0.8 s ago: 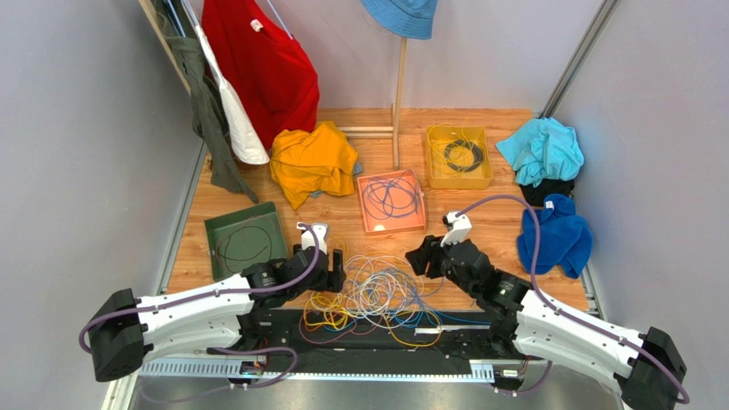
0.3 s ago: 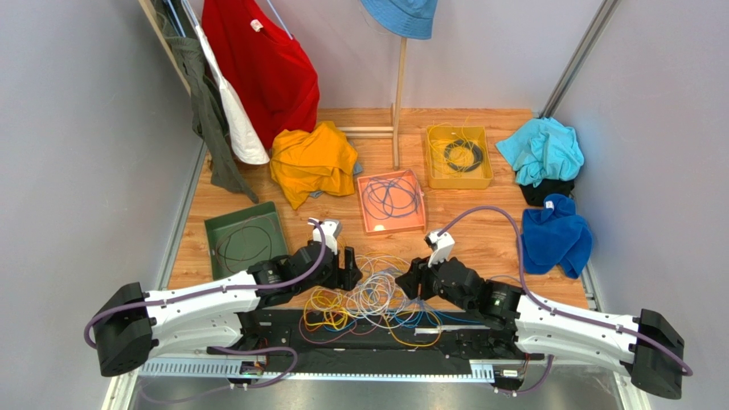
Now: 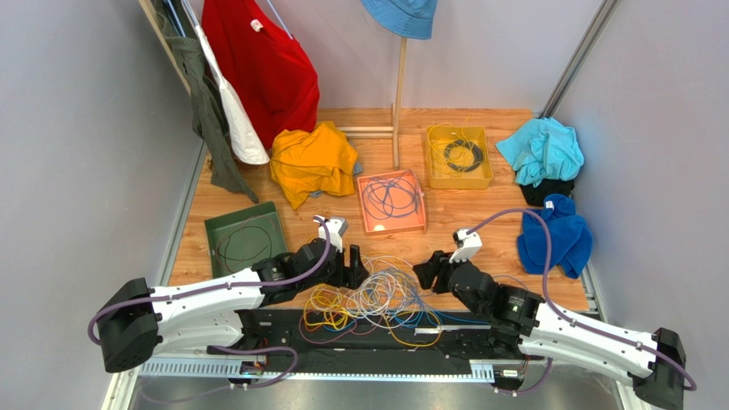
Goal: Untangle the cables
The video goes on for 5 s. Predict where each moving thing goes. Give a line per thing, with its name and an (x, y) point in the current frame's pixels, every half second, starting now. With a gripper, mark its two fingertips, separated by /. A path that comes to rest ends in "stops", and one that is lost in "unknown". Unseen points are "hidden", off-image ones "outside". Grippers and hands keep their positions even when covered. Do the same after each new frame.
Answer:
blue cable: (407, 300) (408, 297) (408, 297) (407, 278) (395, 244) (392, 210) (403, 190) (400, 192) (394, 198) stops
robot's left gripper: (345, 267)/(368, 273) (348, 270)/(370, 275) (350, 272)/(371, 278) (349, 272)/(370, 277) (341, 250)/(361, 259) (331, 255)/(350, 262) (324, 269)/(344, 273) (321, 271)/(341, 275) stops
robot's right gripper: (414, 268)/(429, 267) (420, 278)/(433, 278) (409, 301)/(421, 298) (414, 296)/(414, 296) (400, 183)/(400, 183) (406, 140)/(406, 140) (396, 140)/(396, 140) (391, 142)/(391, 142) (392, 162)/(392, 162) (387, 174)/(387, 174) (385, 170)/(385, 170)

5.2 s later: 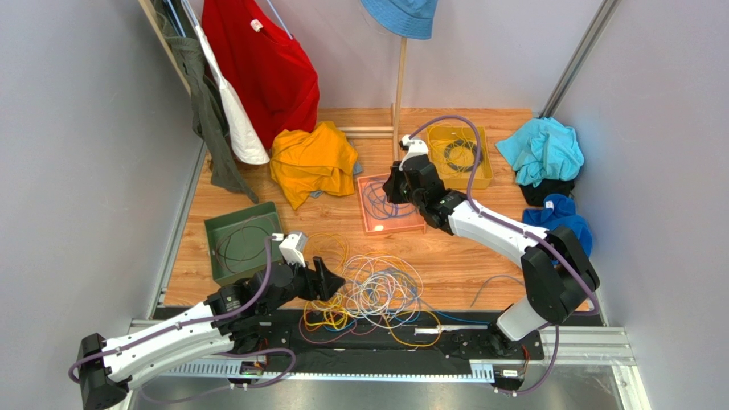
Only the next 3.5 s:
robot's left gripper: (324, 276)/(344, 279) (325, 276)/(345, 279) (325, 276)/(345, 279) (324, 276)/(344, 279) (324, 276)/(345, 280) (320, 272)/(341, 275) (298, 253)/(324, 255) (302, 247)/(331, 249)
robot's right gripper: (385, 186)/(385, 186) (375, 177)/(375, 177) (379, 175)/(379, 175) (391, 189)/(395, 189) (387, 167)/(404, 166) (402, 184)/(420, 182) (404, 243)/(415, 241) (409, 267)/(420, 262)

